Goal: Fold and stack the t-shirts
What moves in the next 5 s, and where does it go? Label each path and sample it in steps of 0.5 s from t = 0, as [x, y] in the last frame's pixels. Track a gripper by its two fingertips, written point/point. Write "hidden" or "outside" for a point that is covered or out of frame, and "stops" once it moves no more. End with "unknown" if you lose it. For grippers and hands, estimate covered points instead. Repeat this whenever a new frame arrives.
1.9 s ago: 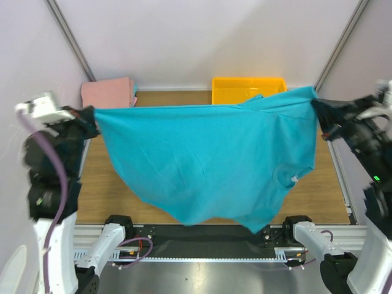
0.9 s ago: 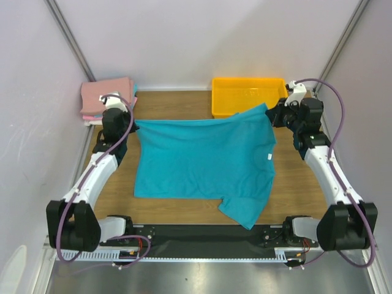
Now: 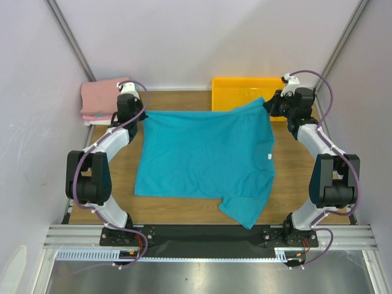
turquoise t-shirt: [210, 157] [210, 156] [210, 156] [210, 160] [210, 164] [211, 168] [212, 170] stops
robot's left gripper: [141, 109]/[141, 109] [143, 106]/[143, 106] [145, 108]/[145, 108] [144, 116]/[144, 116] [142, 122]/[142, 122] [141, 135]/[141, 135] [143, 145]/[143, 145] [134, 146]/[146, 147] [141, 134]/[156, 132] [149, 161]/[160, 155] [150, 161]/[156, 158]
robot's right gripper: [265, 104]/[265, 104] [263, 102]/[263, 102] [263, 103]/[263, 103] [264, 110]/[264, 110] [265, 119]/[265, 119] [265, 134]/[265, 134] [267, 142]/[267, 142] [264, 143]/[274, 143] [263, 130]/[278, 134] [255, 131]/[269, 136] [257, 135]/[269, 140]

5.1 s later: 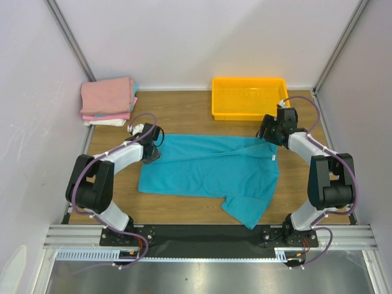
robot's left gripper: [151, 160]/[154, 158] [153, 158]/[153, 158] [153, 158]/[153, 158] [153, 157]/[153, 157] [153, 157]/[153, 157] [152, 157]/[152, 157] [152, 157]/[152, 157] [151, 157]/[151, 157] [150, 141]/[150, 141] [148, 125]/[148, 125] [147, 113]/[147, 113]
robot's right gripper: [257, 135]/[269, 140] [259, 139]/[269, 143] [265, 146]/[265, 146] [262, 157]/[265, 158] [261, 134]/[270, 137] [238, 146]/[247, 147] [237, 146]/[245, 147] [242, 151]/[242, 151] [246, 137]/[246, 137] [248, 135]/[248, 135] [247, 128]/[247, 128]

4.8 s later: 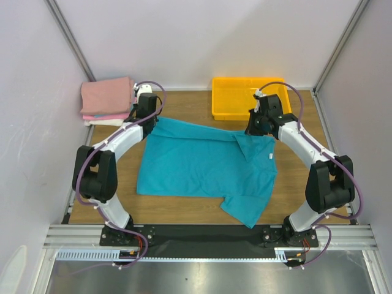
robot's left gripper: [146, 116]/[146, 116] [147, 111]/[147, 111] [149, 111]/[149, 111] [146, 115]/[146, 115] [142, 129]/[142, 129] [142, 142]/[142, 142] [135, 145]/[148, 142] [131, 140]/[147, 135] [131, 141]/[147, 135] [131, 141]/[148, 135] [135, 141]/[151, 135]
robot's right gripper: [247, 132]/[247, 132] [246, 121]/[246, 121] [248, 113]/[248, 113] [244, 123]/[244, 123] [242, 139]/[242, 139] [234, 144]/[246, 144] [247, 142]/[258, 147] [245, 136]/[252, 140] [246, 140]/[251, 143] [248, 144]/[248, 144] [256, 146]/[256, 146]

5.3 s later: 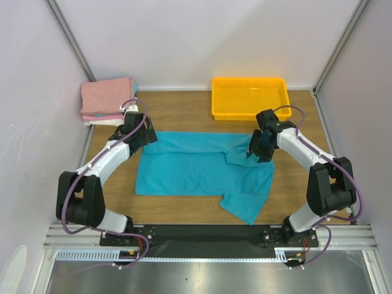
robot's left gripper: [136, 142]/[153, 137] [143, 149]/[156, 143] [144, 153]/[154, 147] [144, 153]/[151, 149] [144, 154]/[151, 150] [144, 154]/[150, 151] [142, 154]/[148, 151] [141, 152]/[149, 148] [160, 135]/[175, 130] [209, 158]/[222, 155] [224, 161]/[235, 158]
robot's right gripper: [249, 157]/[258, 161] [253, 145]/[261, 150] [255, 148]/[262, 153] [255, 153]/[260, 156] [257, 154]/[257, 155] [259, 156]/[259, 156] [263, 158]/[263, 158] [259, 156]/[265, 158] [256, 156]/[265, 161] [258, 164]/[265, 169] [256, 165]/[262, 169]

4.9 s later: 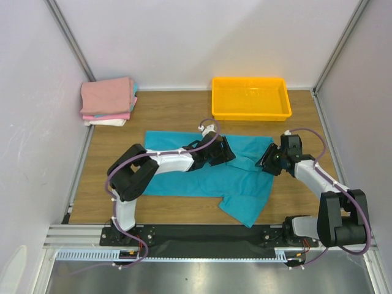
robot's left gripper: [223, 160]/[235, 156] [226, 163]/[234, 161] [228, 163]/[230, 163] [230, 158]/[231, 158] [228, 160]/[229, 159] [214, 165]/[225, 163] [219, 158]/[231, 155] [223, 164]/[234, 161] [229, 164]/[230, 164] [228, 160]/[228, 160] [222, 163]/[224, 162]

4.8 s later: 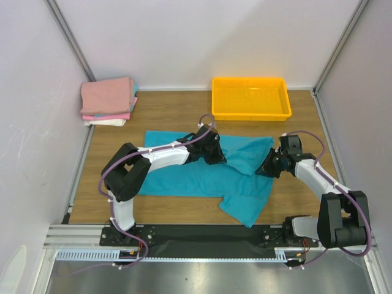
robot's left gripper: [225, 161]/[226, 161] [220, 163]/[223, 163] [217, 163]/[223, 163] [218, 163]/[224, 163] [218, 163]/[224, 162] [219, 163]/[225, 162] [221, 163]/[227, 163] [226, 165]/[226, 165] [223, 163]/[223, 163] [216, 164]/[225, 163] [217, 159]/[229, 158]
robot's right gripper: [256, 172]/[256, 172] [260, 155]/[265, 158] [261, 151]/[266, 154] [260, 154]/[264, 156] [261, 155]/[261, 155] [264, 156]/[264, 156] [265, 159]/[265, 159] [264, 159]/[264, 159] [265, 160]/[265, 160] [263, 162]/[268, 165] [256, 163]/[264, 169]

